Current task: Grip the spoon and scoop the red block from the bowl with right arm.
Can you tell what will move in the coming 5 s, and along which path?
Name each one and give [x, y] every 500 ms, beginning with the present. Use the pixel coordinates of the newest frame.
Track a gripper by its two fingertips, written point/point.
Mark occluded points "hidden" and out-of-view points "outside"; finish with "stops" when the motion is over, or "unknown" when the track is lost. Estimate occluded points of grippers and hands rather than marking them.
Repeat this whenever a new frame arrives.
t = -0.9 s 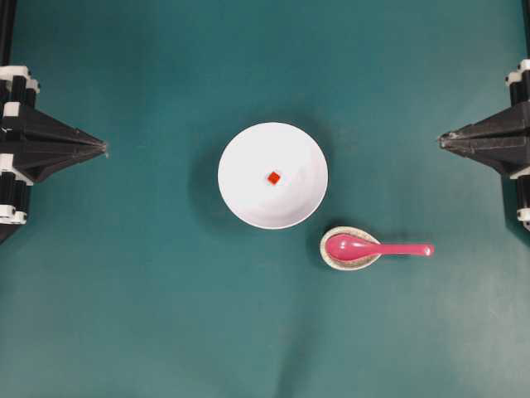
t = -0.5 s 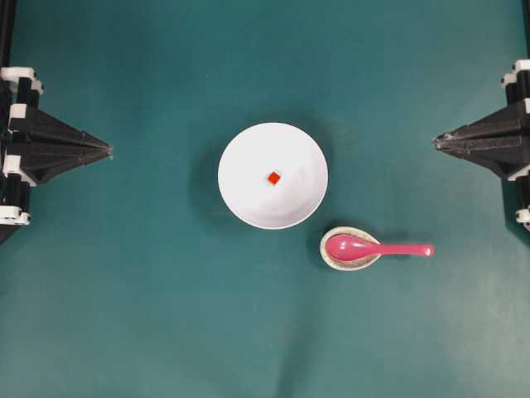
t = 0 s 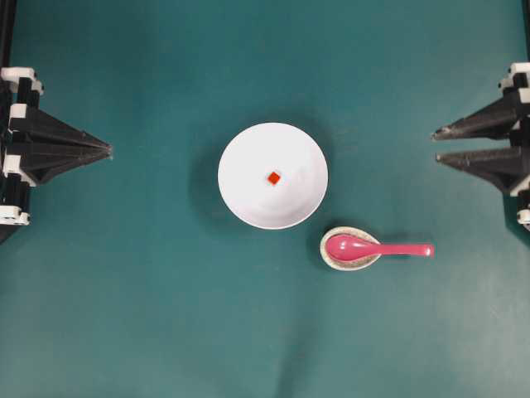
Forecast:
pink soup spoon: [373, 248] [373, 248] [373, 248] [373, 248] [372, 248] [371, 247] [369, 243] [357, 233] [315, 190] [283, 157] [294, 168]
robot's right gripper: [447, 174]/[440, 123] [422, 217]/[413, 168] [414, 255]/[408, 212] [411, 270]/[407, 228] [412, 268]/[409, 227] [409, 267]/[407, 226] [409, 260]/[407, 233] [401, 255]/[400, 226] [365, 210]/[364, 179] [320, 164]/[324, 139] [300, 189]/[312, 165]

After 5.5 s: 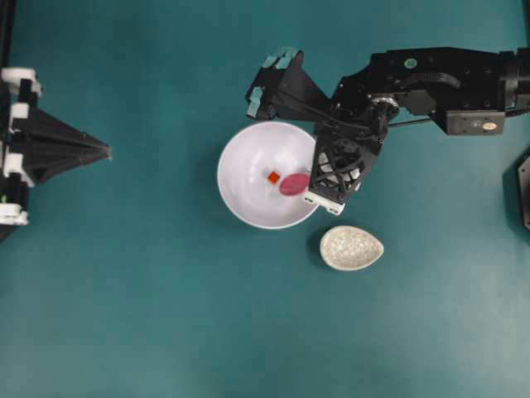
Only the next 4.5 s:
pink soup spoon: [306, 179] [294, 172] [275, 169] [281, 181] [287, 192] [274, 185] [261, 168] [264, 132] [284, 124] [295, 119]
small red block: [273, 177] [261, 172] [241, 168] [250, 178] [260, 189] [246, 181] [230, 164] [238, 125] [259, 117] [268, 112]
robot's right gripper: [320, 192]/[331, 167] [305, 186]/[316, 161] [290, 183]/[300, 157] [286, 195]/[296, 169] [314, 207]/[322, 180] [313, 204]/[319, 177] [293, 192]/[300, 164] [311, 157]/[317, 126] [332, 149]/[338, 118] [345, 145]/[350, 113]

